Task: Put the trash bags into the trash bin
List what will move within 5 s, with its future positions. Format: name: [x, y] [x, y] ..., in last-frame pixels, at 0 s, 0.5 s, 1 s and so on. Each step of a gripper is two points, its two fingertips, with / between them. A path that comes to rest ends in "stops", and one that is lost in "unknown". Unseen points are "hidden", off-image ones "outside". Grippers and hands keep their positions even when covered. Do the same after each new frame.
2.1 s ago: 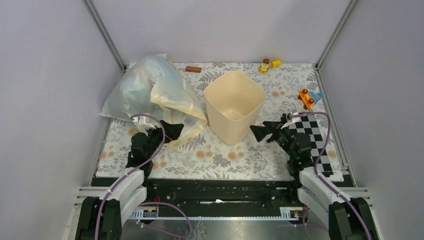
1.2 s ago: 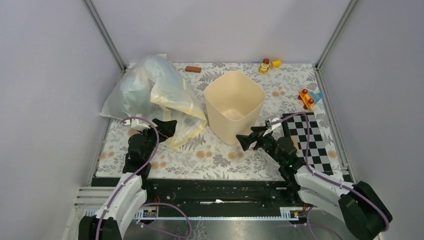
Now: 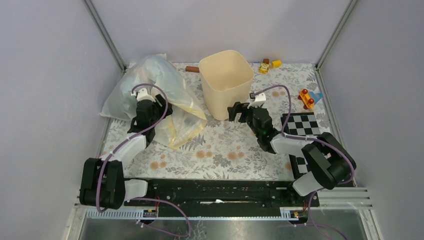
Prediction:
blue plastic trash bag: hidden hidden hidden [170, 93] [168, 95] [169, 91] [169, 91] [168, 95] [170, 95] [189, 99] [210, 105]
cream trash bin: [226, 84] [226, 84] [226, 84] [226, 84] [226, 84] [226, 84] [228, 83] [237, 78] stops
robot's left gripper: [159, 109]/[170, 104] [160, 97]/[160, 97] [166, 105]/[166, 105] [154, 120]/[154, 120] [147, 115]/[147, 115] [154, 104]/[154, 104] [150, 106]/[150, 106] [152, 101]/[152, 101] [153, 104]/[153, 104] [157, 109]/[157, 109] [160, 109]/[160, 109]
robot's right gripper: [229, 107]/[245, 105] [220, 114]/[236, 108] [197, 123]/[210, 111] [182, 128]/[186, 123] [167, 119]/[171, 117] [161, 120]/[165, 118] [160, 103]/[168, 102] [164, 84]/[178, 85] [175, 91]/[175, 91] [189, 93]/[189, 93] [225, 103]/[225, 103]

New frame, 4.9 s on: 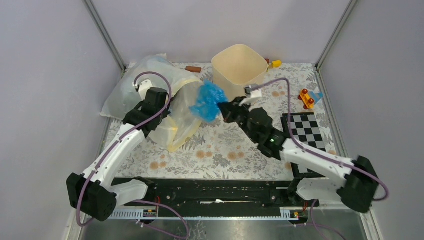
blue plastic trash bag: [208, 101] [224, 126] [229, 143] [233, 147] [231, 147] [231, 147] [233, 143] [237, 143] [240, 148] [227, 152] [223, 146]
robot's left gripper: [161, 110]/[161, 110] [126, 88]/[126, 88] [143, 90]/[158, 82] [185, 110]/[197, 111] [210, 140]/[220, 144] [219, 152]/[228, 155] [215, 148]/[215, 148] [211, 143]/[214, 143] [204, 134]/[217, 140] [215, 133]/[227, 143] [218, 128]/[218, 128]
robot's right gripper: [219, 102]/[219, 102] [233, 126]/[233, 126] [234, 139]/[251, 139] [244, 140]/[257, 139] [239, 148]/[249, 147] [241, 145]/[241, 145] [250, 140]/[250, 140] [256, 137]/[256, 137] [242, 134]/[242, 134] [237, 137]/[237, 137] [239, 136]/[242, 134]

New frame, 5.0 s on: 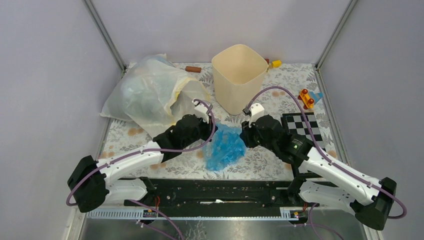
blue plastic trash bag: [223, 146] [213, 139] [213, 139] [215, 136] [215, 138] [215, 138] [213, 135] [213, 134] [211, 136] [211, 136] [213, 117]
robot's left gripper: [217, 127]/[217, 127] [213, 127]/[213, 127] [209, 124]/[209, 124] [197, 123]/[197, 123] [199, 125]/[199, 125] [198, 126]/[198, 126] [188, 123]/[188, 123] [188, 125]/[188, 125] [188, 126]/[188, 126] [188, 126]/[188, 126] [190, 116]/[190, 116]
robot's right gripper: [240, 135]/[244, 133] [228, 141]/[244, 132] [220, 141]/[229, 138] [243, 127]/[243, 127] [233, 136]/[250, 133] [227, 145]/[242, 142] [246, 122]/[263, 123] [236, 128]/[252, 126] [230, 146]/[244, 143] [230, 147]/[237, 146] [227, 117]/[227, 117]

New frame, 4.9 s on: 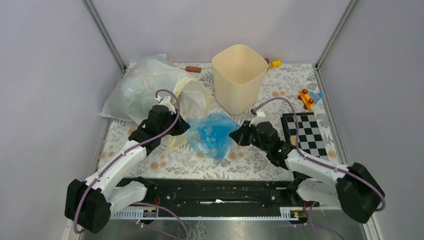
blue plastic trash bag: [212, 135] [219, 64] [229, 140] [223, 117] [223, 162] [229, 121] [224, 165] [229, 140] [229, 124] [222, 74] [226, 46]
robot's left gripper: [189, 125]/[189, 125] [172, 49]/[172, 49] [196, 155]/[196, 155] [197, 98]/[197, 98] [210, 161]/[210, 161] [212, 105]/[212, 105] [209, 159]/[209, 159] [216, 133]/[216, 133] [211, 123]/[211, 123] [200, 78]/[200, 78] [221, 38]/[221, 38]
robot's right gripper: [230, 132]/[230, 132] [252, 56]/[252, 56] [249, 151]/[249, 151] [248, 99]/[248, 99] [240, 153]/[240, 153] [241, 103]/[241, 103] [242, 156]/[242, 156] [243, 133]/[243, 133] [248, 125]/[248, 125] [246, 83]/[246, 83] [254, 26]/[254, 26]

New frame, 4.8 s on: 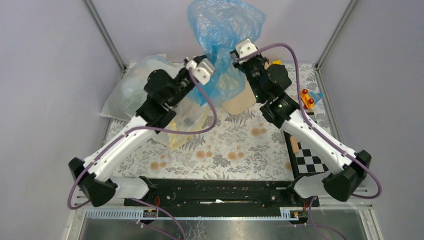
blue plastic trash bag: [224, 46] [228, 45] [232, 43] [236, 43] [237, 46] [239, 50] [241, 56] [242, 62] [244, 69] [247, 73] [248, 74]
robot's left gripper: [216, 50]/[216, 50] [225, 27]/[225, 27] [223, 38]/[223, 38] [217, 40]/[217, 40] [216, 42]/[216, 42] [218, 44]/[218, 44] [224, 56]/[224, 56] [222, 67]/[222, 67] [229, 84]/[229, 84] [223, 89]/[230, 104] [218, 51]/[235, 65]
robot's right gripper: [244, 40]/[244, 40] [276, 8]/[276, 8] [268, 29]/[268, 29] [264, 30]/[264, 30] [262, 34]/[282, 29] [267, 48]/[285, 46] [246, 66]/[254, 65] [260, 51]/[274, 51] [256, 62]/[272, 63] [268, 86]/[277, 86] [265, 91]/[273, 92]

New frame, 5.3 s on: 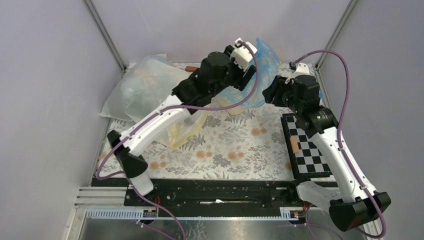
blue plastic trash bag: [248, 74] [249, 74] [249, 72] [245, 65] [238, 55] [238, 61] [238, 68] [238, 71] [238, 68] [238, 68] [238, 73]
robot's left gripper: [237, 61]/[251, 73] [235, 58]/[247, 68] [235, 63]/[235, 63] [210, 50]/[210, 50] [208, 46]/[208, 46] [206, 61]/[206, 61] [201, 67]/[201, 67] [203, 65]/[203, 65] [206, 59]/[206, 59] [216, 63]/[217, 63] [219, 68]/[220, 68]
robot's right gripper: [263, 91]/[273, 93] [265, 88]/[278, 90] [268, 85]/[278, 86] [274, 79]/[274, 79] [263, 50]/[263, 50] [267, 63]/[267, 63] [270, 87]/[271, 87] [269, 77]/[280, 80] [269, 70]/[279, 72] [265, 67]/[270, 70] [260, 77]/[263, 78]

